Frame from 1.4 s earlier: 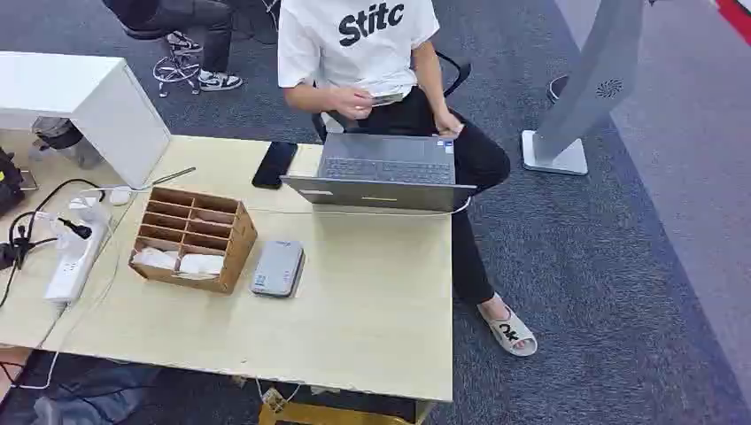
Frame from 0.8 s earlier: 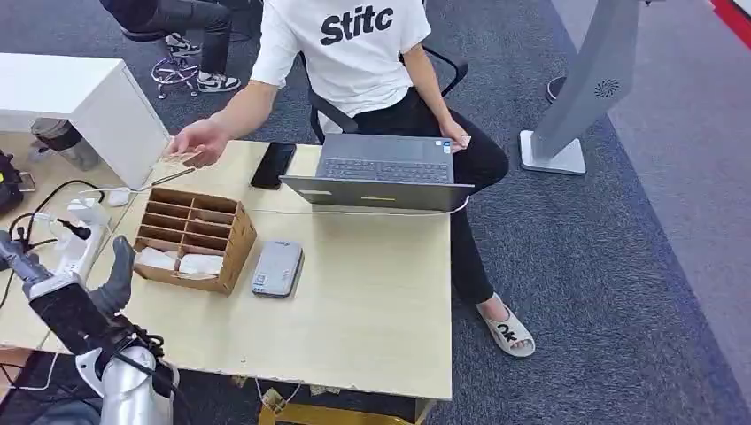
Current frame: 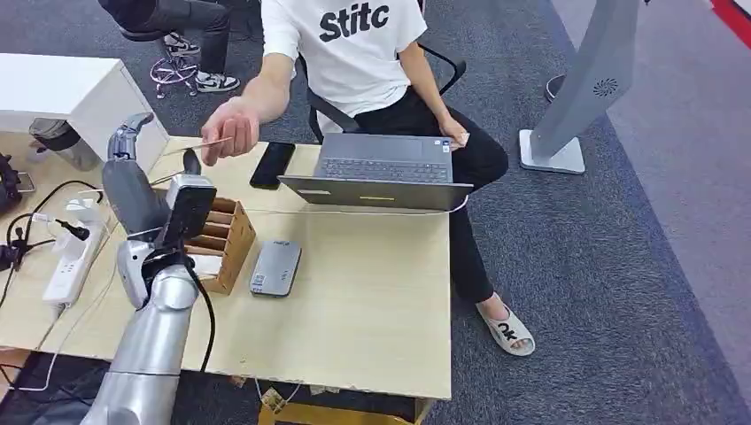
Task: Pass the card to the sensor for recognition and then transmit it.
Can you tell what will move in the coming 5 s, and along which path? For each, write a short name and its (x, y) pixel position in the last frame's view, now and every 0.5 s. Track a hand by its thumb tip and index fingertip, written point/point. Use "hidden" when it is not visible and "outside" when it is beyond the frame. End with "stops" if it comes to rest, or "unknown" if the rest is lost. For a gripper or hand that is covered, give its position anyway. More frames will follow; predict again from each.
beige card: (198, 146) (197, 114) hidden hidden hidden hidden hidden hidden hidden hidden (192, 147)
grey card reader: (277, 268) (277, 268) (277, 268) (277, 268) (277, 268) (277, 268) (273, 267) (268, 267) (264, 267) stops
robot hand: (190, 150)/(150, 115) (204, 116)/(199, 106) (207, 172)/(206, 160) (220, 205)/(222, 193) (242, 224)/(245, 212) (263, 243)/(268, 230) (264, 247)/(267, 234) (264, 251)/(267, 238) (265, 255)/(266, 242) (233, 202)/(234, 190) (201, 157)/(198, 141)
human hand on the left: (209, 140)/(210, 157) (211, 112)/(214, 127) (322, 99)/(323, 109) (374, 98)/(374, 106) (386, 105)/(388, 112) (399, 112)/(401, 117) (399, 112)/(401, 118) (398, 112)/(401, 119) (398, 113)/(400, 120) (349, 110)/(344, 120) (164, 129)/(168, 143)

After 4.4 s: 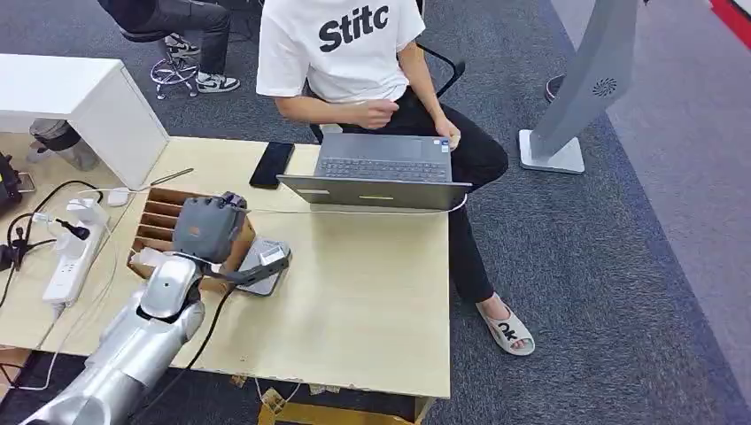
beige card: hidden (188, 149) (207, 137) (254, 142) (307, 158) stops
robot hand: (242, 214)/(243, 202) (199, 156)/(197, 144) (208, 161)/(204, 128) (223, 207)/(219, 151) (216, 284)/(214, 212) (181, 298)/(182, 226) (177, 292)/(181, 223) (183, 283)/(187, 251) (173, 253)/(176, 236) (153, 208)/(154, 193) (133, 163)/(131, 150)
human hand on the left: (397, 106)/(390, 114) (157, 129)/(162, 143) (191, 128)/(191, 142) (245, 143)/(239, 152) (333, 148)/(328, 158) (388, 124)/(392, 142) (388, 124)/(392, 142) (387, 122)/(390, 139) (337, 124)/(339, 140) (255, 128)/(254, 145) (172, 133)/(169, 150)

